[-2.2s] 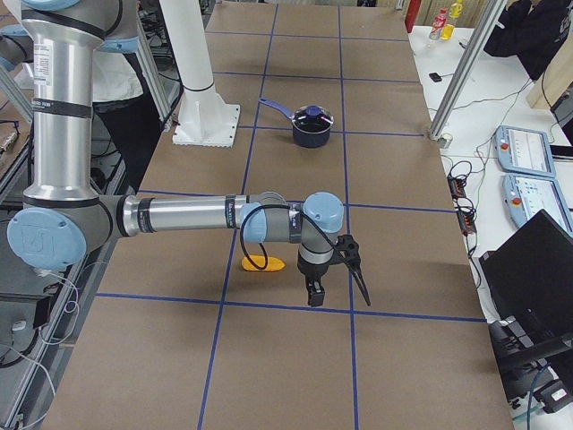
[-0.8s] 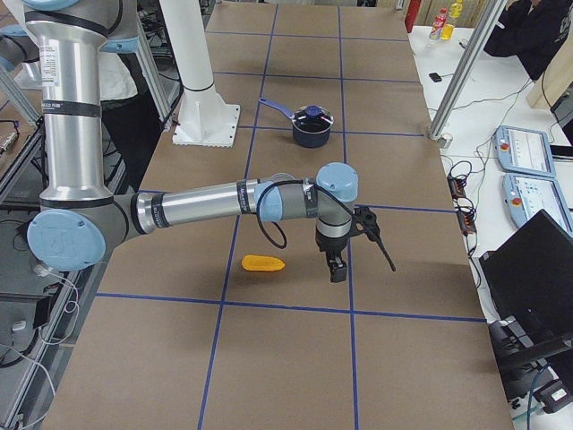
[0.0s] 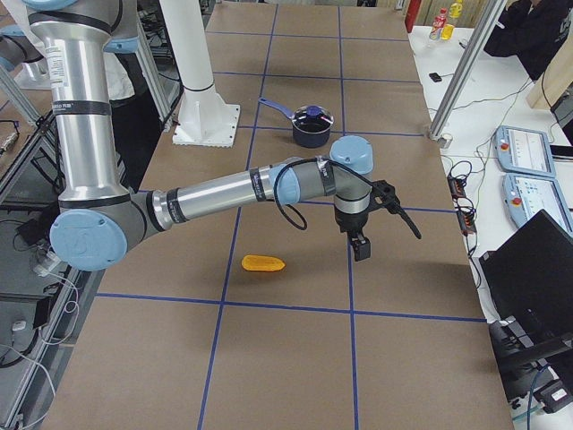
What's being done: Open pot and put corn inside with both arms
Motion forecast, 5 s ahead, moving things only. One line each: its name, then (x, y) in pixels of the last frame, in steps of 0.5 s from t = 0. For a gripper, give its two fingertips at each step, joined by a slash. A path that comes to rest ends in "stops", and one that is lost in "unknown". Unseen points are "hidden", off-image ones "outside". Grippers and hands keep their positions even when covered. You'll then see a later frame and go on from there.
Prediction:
glass lid with blue knob: (312, 116) (312, 116) (312, 116) (312, 116) (312, 116) (312, 116) (312, 115) (310, 113) (309, 110) (313, 86) (317, 58)
robot's left gripper: outside (342, 2)/(338, 8) (339, 42)/(337, 51) (325, 78)/(324, 89) (316, 99)/(316, 112) (313, 104)/(313, 118) (313, 106)/(313, 119) (313, 109)/(313, 118) (311, 101)/(310, 110) (311, 70)/(308, 78) (320, 48)/(314, 55)

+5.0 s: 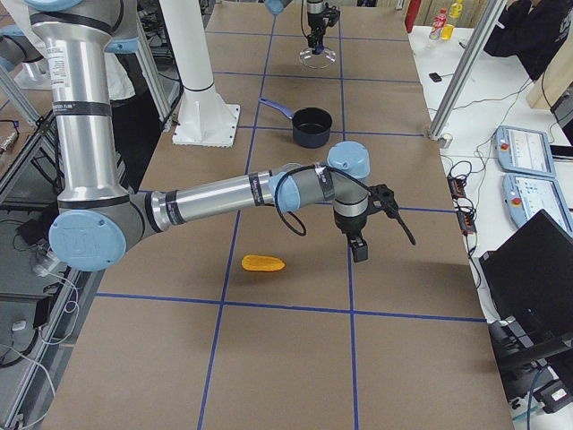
glass lid with blue knob: (317, 56) (310, 45) (303, 49) stops
robot's left gripper: (320, 47)/(314, 55) (313, 36)/(307, 42) (305, 41)/(298, 46) (304, 42)/(298, 47) (308, 38)/(298, 45) (325, 20)/(317, 28) outside outside stops
robot's right gripper: (346, 233)/(358, 260) (346, 233)/(358, 260) (346, 233)/(358, 260) (346, 233)/(358, 260) (346, 233)/(357, 259) (345, 223)/(353, 249) (319, 218)/(323, 244) (285, 229)/(286, 255) (276, 249)/(275, 274) (271, 249)/(270, 272) (268, 263)/(267, 274)

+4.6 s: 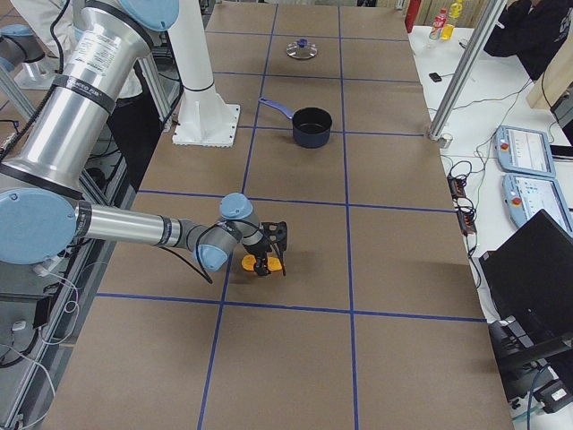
yellow corn cob: (263, 263) (268, 253) (274, 239) (288, 196) (303, 154) (316, 117) (313, 122) stops
robot's right gripper: (270, 252)/(268, 274) (268, 261)/(268, 273) (281, 234)/(281, 245) (318, 182)/(318, 191) (324, 126)/(322, 133) (318, 119)/(316, 125) (317, 116)/(315, 126) (333, 122)/(330, 135) (355, 157)/(358, 173) (361, 205)/(369, 227) (333, 256)/(337, 285)

